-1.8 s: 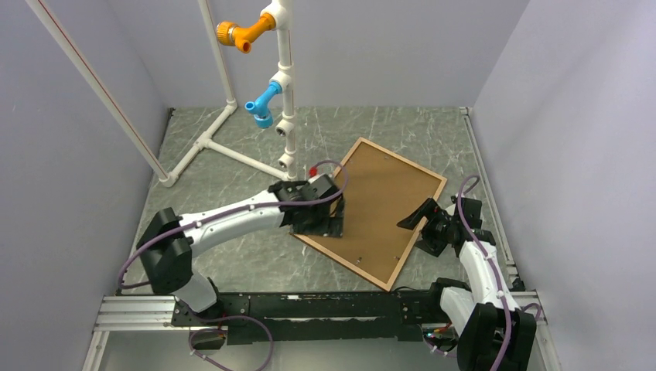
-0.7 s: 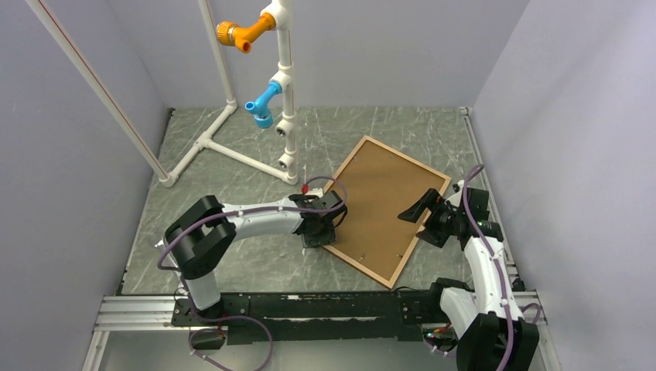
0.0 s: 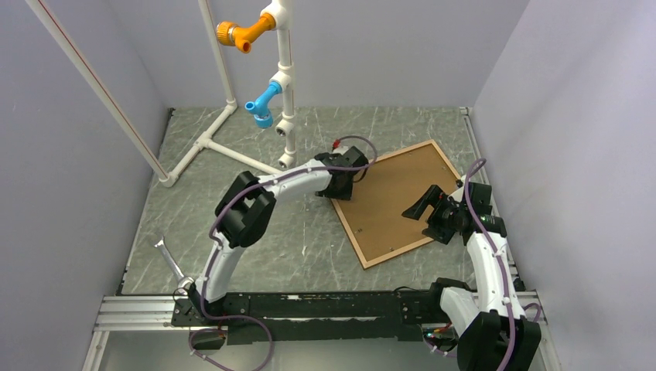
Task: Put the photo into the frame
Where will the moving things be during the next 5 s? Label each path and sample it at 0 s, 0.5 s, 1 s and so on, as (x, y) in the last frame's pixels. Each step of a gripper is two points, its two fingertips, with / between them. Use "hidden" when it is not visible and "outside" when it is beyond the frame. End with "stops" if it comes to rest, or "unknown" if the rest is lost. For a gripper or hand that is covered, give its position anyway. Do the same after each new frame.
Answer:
wooden picture frame: (398, 201) (398, 201) (398, 201) (394, 198) (390, 193) (387, 193) (384, 194) (385, 197) (385, 209) (384, 217) (384, 217)
robot's left gripper: (324, 196)/(341, 198) (319, 220)/(345, 222) (337, 239)/(355, 239) (338, 234)/(350, 234) (328, 214)/(334, 215) (307, 216)/(327, 220) (316, 230)/(332, 233) (324, 235)/(328, 235) (321, 247)/(325, 248) (298, 248)/(325, 255) (305, 235)/(327, 237)

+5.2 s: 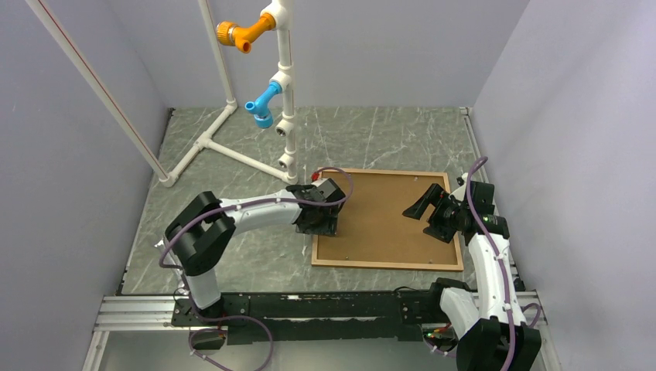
wooden picture frame: (384, 217) (384, 217) (384, 217) (384, 217) (384, 217) (382, 218) (382, 218) (382, 218) (379, 222) (373, 229) (359, 231)
robot's left gripper: (310, 232)/(330, 234) (307, 228)/(328, 230) (310, 225)/(327, 226) (315, 223)/(320, 223) (315, 223)/(320, 223) (313, 224)/(317, 224) (304, 226)/(320, 226) (308, 235)/(321, 235) (313, 243)/(314, 243) (306, 258)/(307, 258) (293, 261)/(293, 261)

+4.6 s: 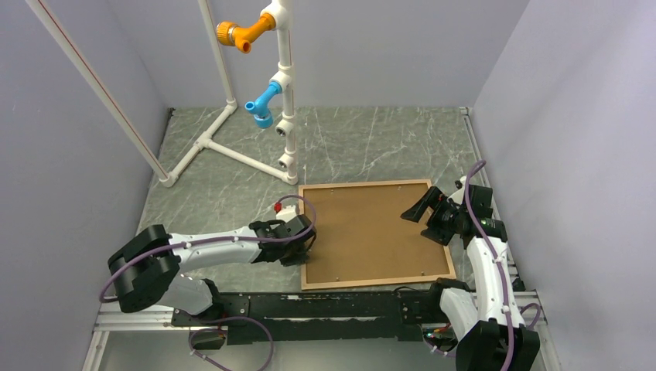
wooden picture frame: (371, 232) (354, 231) (347, 231) (344, 231) (333, 234) stops
robot's left gripper: (303, 260)/(303, 260) (285, 260)/(285, 260) (260, 266)/(283, 258) (248, 263)/(276, 255) (251, 225)/(282, 217) (262, 202)/(291, 196) (269, 208)/(298, 203) (273, 210)/(301, 205) (275, 211)/(304, 207) (275, 220)/(304, 216) (278, 246)/(307, 250)
robot's right gripper: (403, 215)/(421, 232) (404, 215)/(422, 232) (412, 216)/(432, 234) (397, 221)/(419, 235) (385, 228)/(409, 240) (386, 215)/(410, 225) (389, 216)/(409, 222) (393, 212)/(402, 215) (398, 213)/(401, 214) (389, 210)/(411, 217) (389, 235)/(409, 243)

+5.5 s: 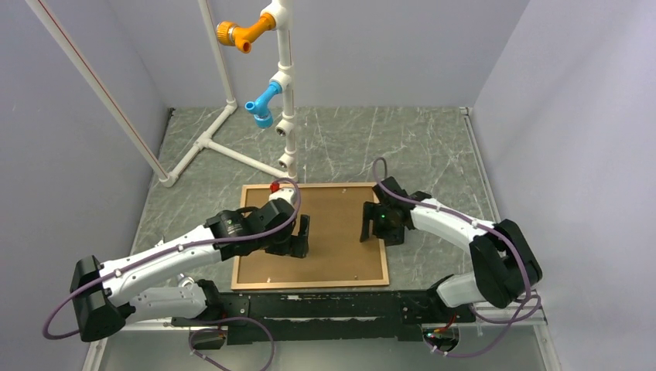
wooden picture frame: (310, 234) (303, 234) (301, 232) (297, 227) (295, 224) (291, 221) (289, 220) (287, 220) (285, 230) (284, 237) (284, 237)
robot's left gripper: (277, 244)/(307, 249) (282, 248)/(310, 261) (300, 255)/(322, 278) (318, 265)/(335, 295) (305, 256)/(319, 278) (301, 257)/(306, 263) (301, 250)/(306, 257) (293, 247)/(299, 255) (297, 254)/(297, 254) (297, 260)/(308, 279) (293, 263)/(316, 289)
robot's right gripper: (361, 239)/(383, 243) (363, 258)/(386, 262) (374, 268)/(375, 268) (374, 256)/(376, 256) (373, 253)/(375, 253) (366, 244)/(372, 245) (361, 218)/(386, 218) (381, 228)/(399, 201) (372, 259)/(377, 215) (363, 250)/(374, 213) (352, 237)/(379, 237)

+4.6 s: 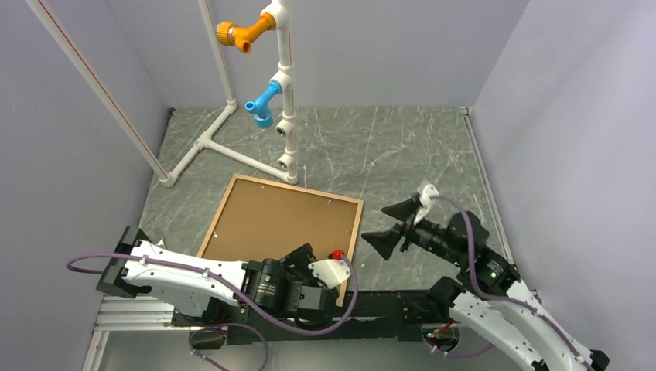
wooden picture frame: (284, 237) (284, 237) (284, 237) (290, 235) (290, 233) (288, 231) (285, 228) (280, 225) (277, 224) (274, 221) (273, 217)
robot's left gripper: (295, 262)/(312, 290) (286, 261)/(311, 283) (282, 257)/(309, 274) (280, 257)/(307, 274) (276, 261)/(302, 281) (287, 263)/(309, 290) (295, 269)/(309, 299) (289, 262)/(301, 284) (286, 255)/(295, 268) (283, 254)/(285, 257) (283, 247)/(285, 252)
robot's right gripper: (362, 233)/(381, 209) (350, 250)/(378, 253) (338, 279)/(354, 279) (356, 253)/(365, 255) (351, 257)/(375, 258) (362, 269)/(363, 269) (359, 255)/(361, 255) (357, 250)/(359, 250) (356, 251)/(358, 251) (350, 241)/(352, 241) (344, 229)/(367, 227)

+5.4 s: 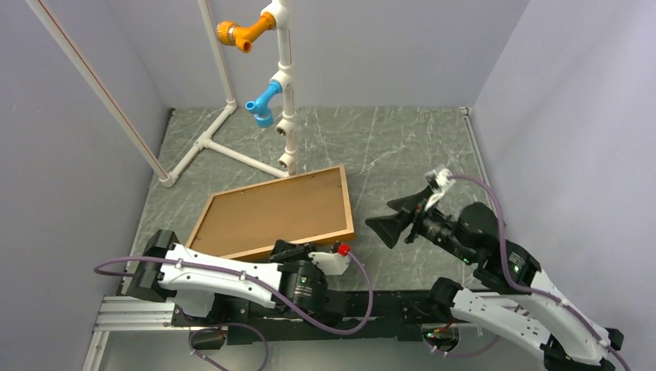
wooden picture frame: (275, 215) (275, 217) (275, 219) (273, 224) (269, 228) (264, 233) (276, 225) (279, 216) (277, 214) (275, 212) (273, 210)
robot's left gripper: (281, 243)/(283, 248) (281, 245)/(283, 250) (281, 247)/(283, 252) (282, 243)/(285, 249) (280, 232)/(301, 262) (268, 218)/(300, 247) (269, 218)/(302, 246) (282, 222)/(315, 248) (281, 214)/(315, 233) (289, 221)/(320, 236) (287, 223)/(318, 236)
robot's right gripper: (366, 218)/(386, 202) (357, 242)/(371, 204) (348, 255)/(348, 219) (339, 242)/(338, 237) (340, 244)/(339, 235) (341, 243)/(341, 234) (349, 230)/(351, 223) (352, 216)/(354, 210) (347, 205)/(349, 202) (347, 195)/(353, 193) (344, 196)/(352, 194)

